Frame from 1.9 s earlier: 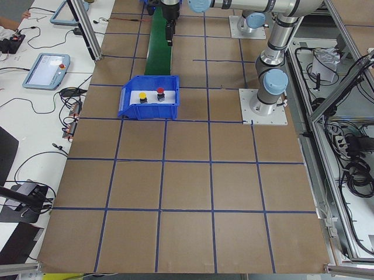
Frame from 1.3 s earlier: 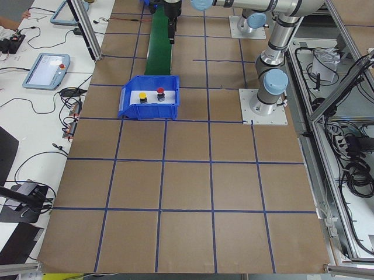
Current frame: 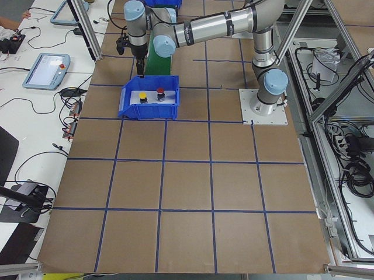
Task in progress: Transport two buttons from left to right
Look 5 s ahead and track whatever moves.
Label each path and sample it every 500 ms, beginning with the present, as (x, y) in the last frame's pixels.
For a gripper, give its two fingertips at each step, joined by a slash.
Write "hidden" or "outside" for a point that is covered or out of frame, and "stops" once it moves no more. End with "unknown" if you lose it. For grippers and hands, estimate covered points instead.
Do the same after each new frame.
red push button: (161, 94) (161, 94) (161, 94) (161, 94) (161, 94) (161, 94) (160, 94) (159, 93) (157, 89) (153, 77) (153, 69)
robot's left gripper: (142, 78)/(143, 66) (147, 88)/(145, 76) (149, 93)/(147, 81) (154, 96)/(150, 84) (158, 98)/(154, 86) (160, 98)/(156, 86) (162, 99)/(157, 88) (160, 97)/(158, 92) (156, 94)/(154, 89) (152, 83)/(149, 78) (154, 68)/(150, 65)

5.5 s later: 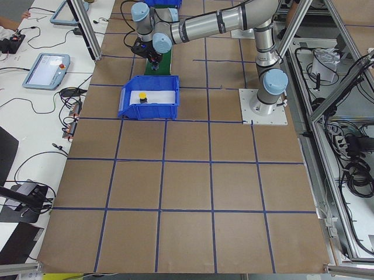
yellow push button: (143, 98) (143, 98) (143, 98) (143, 98) (143, 98) (143, 98) (143, 98) (142, 95) (143, 90) (148, 75) (152, 60)
robot's left gripper: (156, 65)/(151, 63) (156, 67)/(151, 65) (159, 66)/(149, 63) (157, 64)/(144, 57) (146, 83)/(138, 72) (141, 100)/(139, 88) (143, 104)/(141, 92) (143, 102)/(142, 94) (142, 94)/(141, 89) (147, 81)/(145, 76) (154, 62)/(150, 58)
robot's right gripper: outside outside outside outside outside outside outside outside outside (171, 1)/(159, 0) (170, 1)/(158, 0)

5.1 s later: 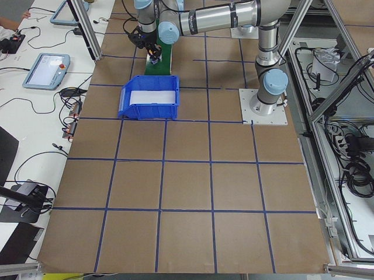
robot's left gripper: (155, 60)/(151, 57) (155, 64)/(150, 62) (155, 67)/(150, 65) (157, 67)/(148, 64) (158, 63)/(145, 57) (164, 58)/(153, 50) (171, 48)/(165, 38) (174, 42)/(175, 31) (171, 47)/(173, 36) stops

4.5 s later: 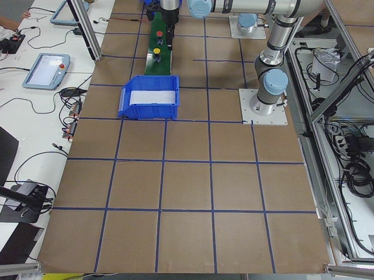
red push button: (160, 37) (160, 36) (160, 34) (160, 33) (160, 32) (161, 30) (161, 29) (161, 27) (161, 26) stops
yellow push button: (157, 55) (157, 53) (157, 51) (157, 50) (157, 48) (158, 47) (158, 45) (158, 44) (158, 42) (159, 41) (159, 39)

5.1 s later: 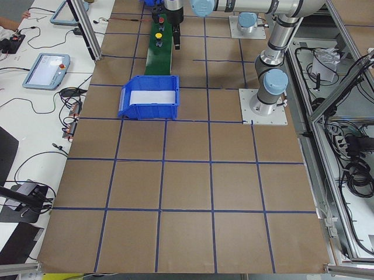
yellow push button: (159, 39) (159, 38) (159, 36) (159, 35) (160, 33) (160, 32) (160, 31) (160, 30) (160, 28) stops

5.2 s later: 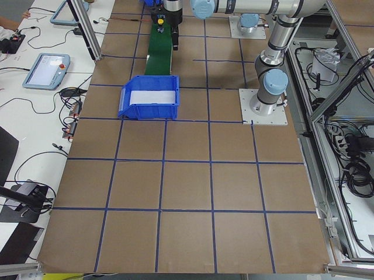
yellow push button: (161, 25) (161, 24) (161, 22) (161, 21) (161, 20) (161, 19) (161, 19) (162, 17) (162, 16) hidden hidden
robot's right gripper: (167, 7)/(155, 6) (168, 10)/(156, 9) (167, 10)/(157, 10) (163, 7)/(158, 7) outside outside outside outside outside outside outside

